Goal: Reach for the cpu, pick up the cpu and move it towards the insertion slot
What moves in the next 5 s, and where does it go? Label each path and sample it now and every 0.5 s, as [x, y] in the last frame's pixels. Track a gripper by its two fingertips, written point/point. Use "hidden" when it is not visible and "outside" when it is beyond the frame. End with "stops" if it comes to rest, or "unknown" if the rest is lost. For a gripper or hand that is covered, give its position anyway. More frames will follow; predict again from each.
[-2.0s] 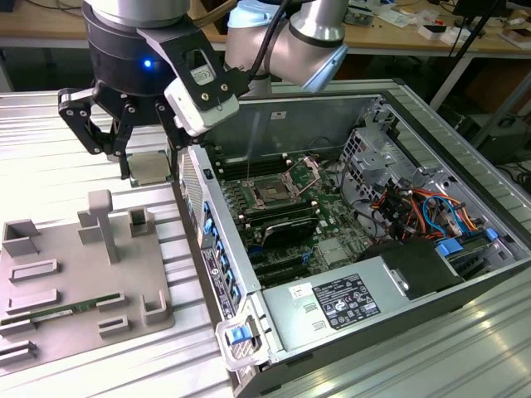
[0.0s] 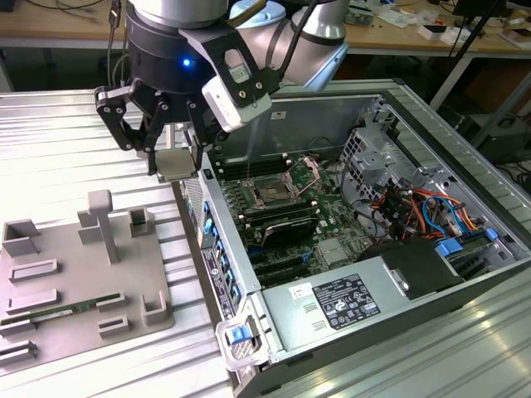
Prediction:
square silver CPU: [175, 164] [178, 164] [181, 163] [185, 163] [189, 162] [193, 161] [197, 161] [201, 160] [204, 159] [208, 159] [212, 158]
gripper: [193, 173]/[156, 178] [196, 172]/[159, 178] [199, 172]/[162, 177] [202, 171]/[166, 177] [205, 171]/[169, 176] [208, 170]/[172, 175] [213, 169]/[177, 174] [216, 169]/[180, 174] [220, 168]/[185, 173] [223, 167]/[189, 172] [226, 166]/[192, 171]

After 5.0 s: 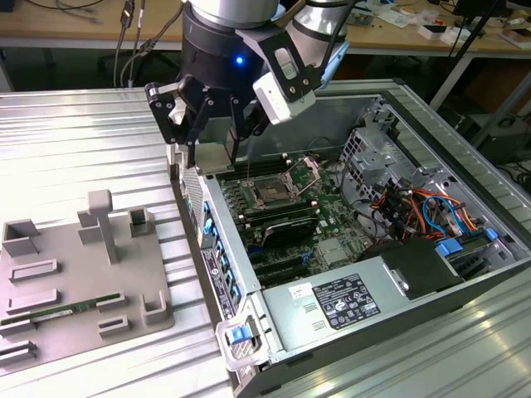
square silver CPU: [212, 158] [214, 157] [217, 157] [220, 156] [222, 156] [223, 156] [225, 156] [229, 155] [232, 154] [235, 154] [238, 153]
gripper: [226, 166]/[192, 171] [229, 165]/[195, 170] [231, 165]/[197, 170] [233, 164]/[200, 169] [235, 164]/[201, 169] [235, 164]/[202, 169] [239, 163]/[206, 168] [243, 162]/[211, 167] [245, 162]/[212, 166] [247, 161]/[215, 166] [249, 160]/[217, 165]

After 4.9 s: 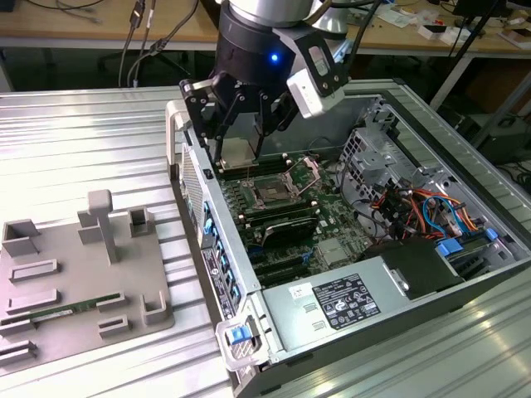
square silver CPU: [237, 153] [239, 153] [241, 152] [243, 152] [245, 151] [247, 151] [248, 150] [250, 150] [252, 149] [255, 148] [257, 147]
gripper: [249, 161]/[216, 165] [251, 160]/[219, 164] [252, 159]/[220, 164] [254, 159]/[222, 163] [255, 158]/[224, 163] [257, 158]/[226, 162] [259, 157]/[228, 162] [260, 157]/[229, 161] [262, 157]/[231, 161] [265, 156]/[235, 160] [267, 154]/[237, 158]

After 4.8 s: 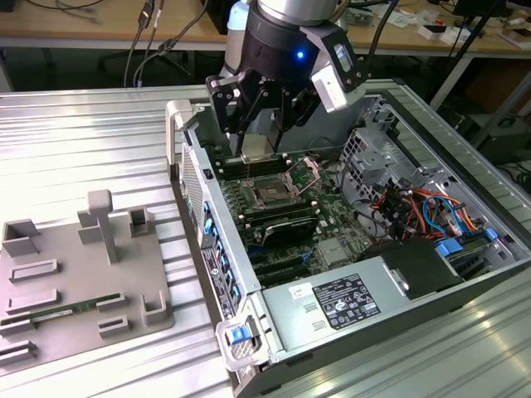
square silver CPU: [256, 148] [258, 146] [261, 145] [263, 144] [265, 143] [267, 142] [268, 141] [271, 140] [273, 138] stops
gripper: [267, 155]/[236, 159] [268, 153]/[238, 157] [270, 152]/[240, 156] [272, 151]/[242, 155] [273, 150]/[244, 154] [275, 149]/[246, 153] [277, 148]/[247, 152] [279, 147]/[250, 151] [282, 146]/[254, 150] stops

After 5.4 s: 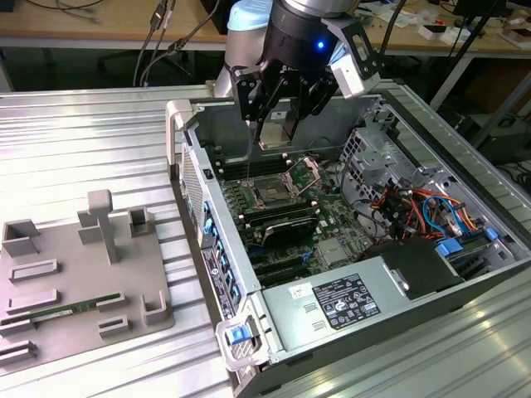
square silver CPU: [274, 135] [273, 134] [275, 132] [277, 131] [278, 130] [281, 128] [283, 127] [285, 125] [288, 124] [291, 123] [293, 122]
gripper: [282, 143]/[253, 147] [282, 142]/[253, 146] [282, 139]/[254, 143] [285, 138]/[257, 141] [286, 137]/[258, 140] [287, 136]/[260, 139] [289, 135]/[262, 138] [292, 133]/[265, 136] [295, 131]/[269, 134] [297, 130]/[271, 133] [300, 129]/[274, 132]

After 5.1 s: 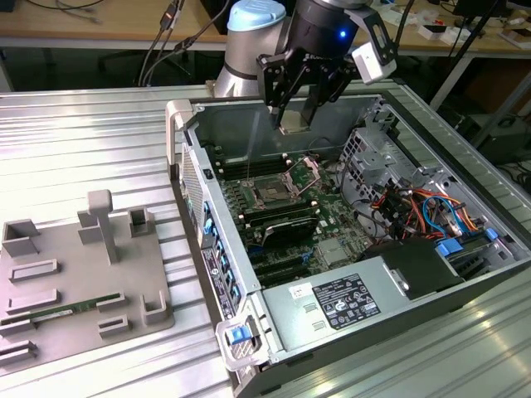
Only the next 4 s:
square silver CPU: [294, 122] [296, 121] [298, 119] [299, 119] [300, 119] [300, 118] [299, 116] [299, 114] [299, 112]
gripper: [300, 129]/[274, 132] [302, 128]/[276, 130] [303, 126]/[278, 129] [305, 126]/[279, 128] [305, 125]/[279, 128] [305, 125]/[279, 128] [304, 124]/[279, 127] [304, 121]/[279, 124] [304, 119]/[279, 121]

